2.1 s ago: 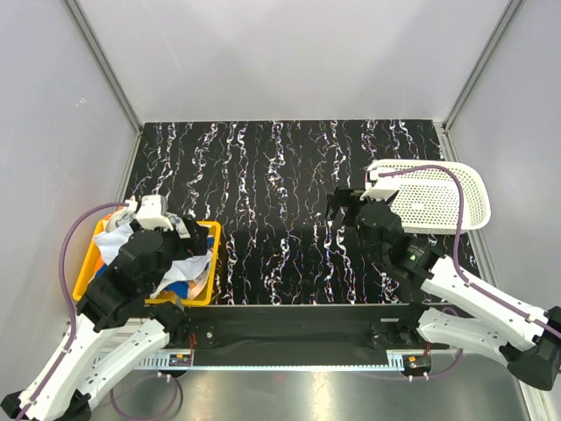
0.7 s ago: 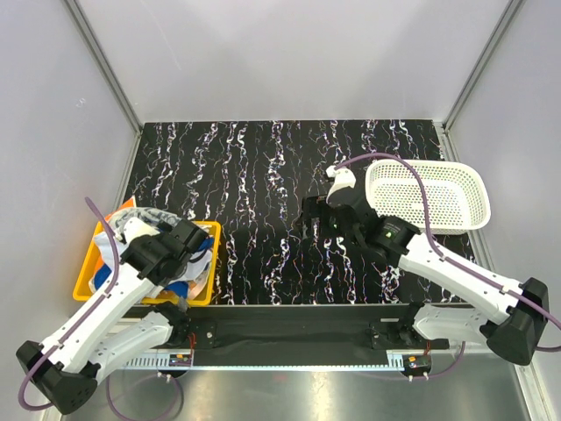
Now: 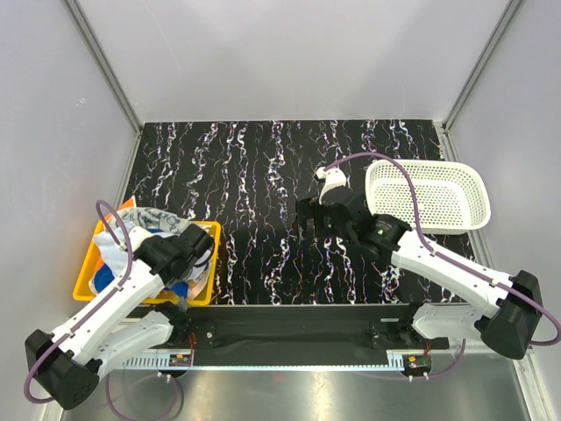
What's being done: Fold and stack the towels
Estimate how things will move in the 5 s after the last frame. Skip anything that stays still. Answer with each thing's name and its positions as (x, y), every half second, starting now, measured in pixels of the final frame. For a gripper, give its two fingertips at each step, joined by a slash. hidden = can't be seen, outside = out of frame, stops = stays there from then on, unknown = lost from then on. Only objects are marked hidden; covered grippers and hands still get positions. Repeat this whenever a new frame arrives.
pale lavender-white towel: (156, 254) (157, 251) (175, 238) (227, 224) (273, 228) (290, 240) (289, 245) stops
robot's left gripper: (172, 266)/(175, 261) (174, 254)/(174, 254) (200, 202)/(200, 202) (254, 173)/(254, 173) (298, 192)/(298, 192) (267, 232)/(267, 232) (249, 241)/(256, 240) (269, 251)/(284, 253) (285, 269)/(301, 277) (281, 270)/(297, 278) (285, 270)/(289, 272)
robot's right gripper: (294, 225)/(322, 217) (295, 225)/(323, 216) (301, 202)/(332, 196) (325, 173)/(358, 175) (344, 167)/(379, 172) (327, 200)/(359, 201) (338, 228)/(363, 231) (339, 225)/(357, 230) (333, 228)/(348, 232) (333, 230)/(342, 232) (335, 231)/(337, 231)

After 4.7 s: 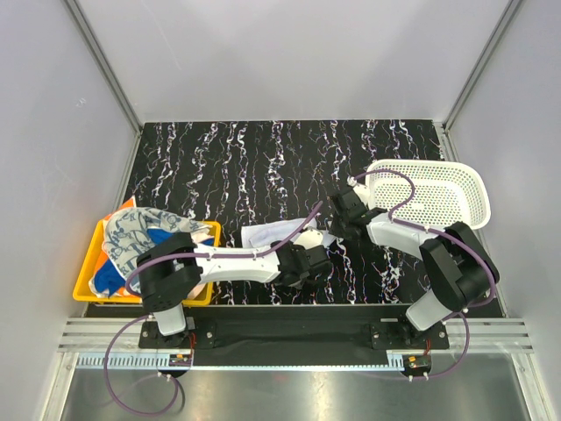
pale lavender-white towel: (286, 243) (286, 243) (286, 242) (286, 242) (286, 241) (285, 241) (285, 240) (286, 240) (289, 235) (303, 208) (304, 198)
robot's left gripper: (281, 269)/(294, 275) (281, 268)/(293, 274) (285, 268)/(294, 273) (287, 267)/(287, 267) (282, 263)/(294, 269) (285, 265)/(296, 271) (287, 265)/(293, 268) (287, 265)/(287, 265) (287, 242)/(287, 242) (273, 203)/(273, 203) (259, 179)/(259, 179)
robot's right gripper: (333, 230)/(339, 232) (336, 231)/(336, 231) (336, 229)/(336, 229) (337, 225)/(337, 225) (335, 221)/(335, 221) (335, 217)/(335, 217) (335, 216)/(335, 216) (335, 216)/(335, 216) (339, 197)/(339, 197) (348, 150)/(348, 150) (356, 132)/(356, 132)

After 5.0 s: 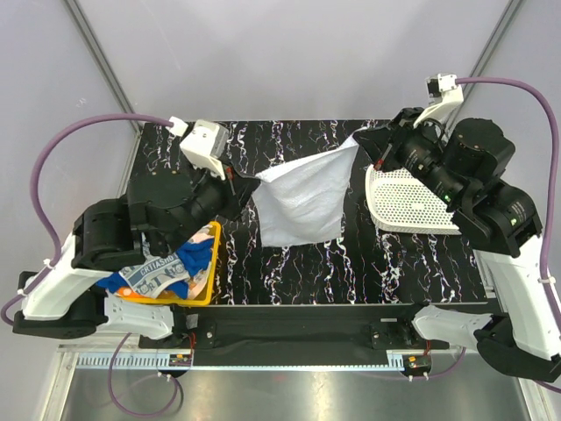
pale lavender-white towel: (304, 197) (297, 194) (289, 191) (291, 195) (293, 199) (293, 203) (293, 206) (294, 209) (294, 211) (294, 214) (292, 217)
robot's left gripper: (258, 178)/(258, 178) (240, 138)/(240, 138) (256, 137)/(256, 137) (258, 150)/(258, 150) (263, 179)/(263, 179) (259, 197)/(259, 197) (258, 198)/(258, 198) (259, 210)/(259, 210) (259, 223)/(259, 223) (259, 212)/(259, 212) (260, 233)/(260, 233)
robot's right gripper: (356, 132)/(356, 132) (334, 121)/(334, 121) (320, 119)/(320, 119) (320, 135)/(320, 135) (328, 170)/(328, 170) (326, 193)/(326, 193) (327, 191)/(327, 191) (327, 200)/(327, 200) (327, 215)/(327, 215) (330, 201)/(330, 201) (331, 223)/(331, 224)

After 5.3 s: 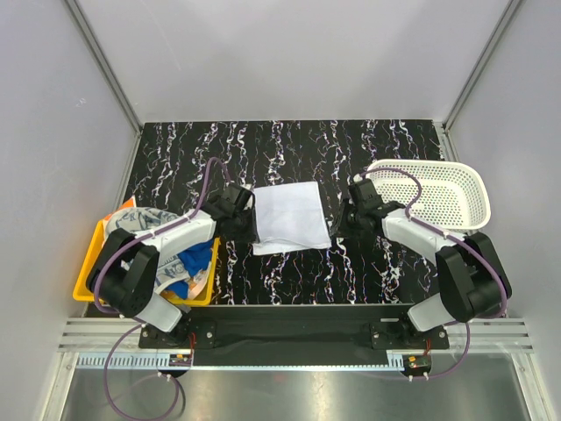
robot's left gripper: (254, 240)/(258, 240) (247, 242)/(260, 241) (244, 214)/(258, 211) (241, 198)/(253, 195) (242, 199)/(253, 196) (245, 197)/(254, 195) (245, 197)/(254, 195) (245, 195)/(254, 193) (246, 192)/(255, 190) stops
robot's right gripper: (332, 233)/(336, 234) (331, 227)/(336, 228) (321, 198)/(326, 198) (317, 182)/(326, 183) (314, 186)/(322, 187) (316, 183)/(317, 183) (317, 176)/(323, 177) (319, 185)/(327, 187) (319, 181)/(328, 182) (314, 186)/(324, 186) (318, 184)/(324, 184)

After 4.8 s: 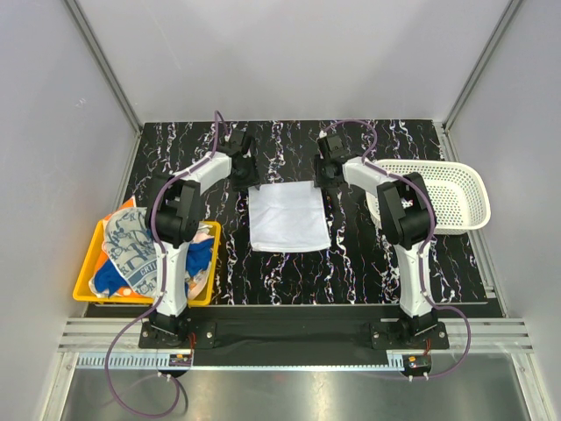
pale lavender-white towel: (288, 218) (289, 217) (290, 216) (291, 214) (291, 213) (296, 208) (299, 206) (304, 227) (294, 239) (293, 220) (295, 222)
robot's left gripper: (246, 191)/(257, 188) (246, 191)/(257, 188) (248, 190)/(255, 189) (253, 187)/(255, 187) (256, 185)/(256, 185) (258, 184)/(258, 184) (258, 180)/(259, 180) (261, 215)/(261, 215) (250, 204)/(250, 204) (258, 183)/(258, 183) (255, 202)/(256, 202)
robot's right gripper: (317, 186)/(325, 186) (318, 181)/(323, 181) (315, 181)/(321, 181) (320, 180)/(320, 180) (322, 179)/(322, 179) (324, 169)/(324, 169) (329, 171)/(329, 171) (342, 200)/(342, 200) (340, 200)/(340, 200) (329, 182)/(329, 182) (332, 199)/(332, 199)

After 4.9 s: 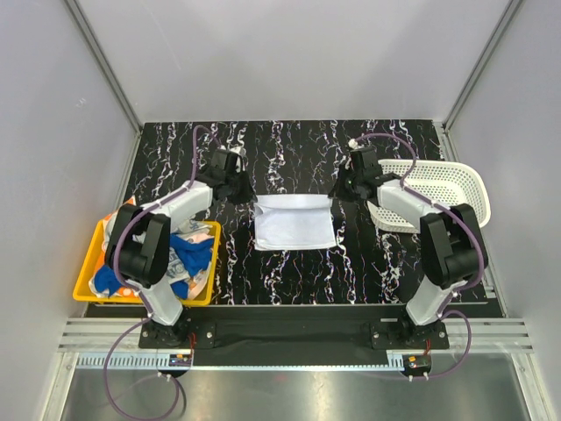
robot's left gripper: (255, 199)/(255, 199) (258, 190)/(260, 190) (253, 188)/(263, 186) (263, 203)/(268, 202) (260, 207)/(264, 205) (258, 207)/(261, 205) (245, 201)/(253, 196) (254, 174)/(273, 168) (263, 185)/(273, 185) (254, 204)/(263, 204) (244, 206)/(262, 203)
robot's right gripper: (331, 196)/(331, 196) (332, 194)/(332, 194) (327, 179)/(327, 179) (327, 180)/(327, 180) (330, 193)/(330, 193) (327, 219)/(327, 219) (328, 226)/(328, 226) stops

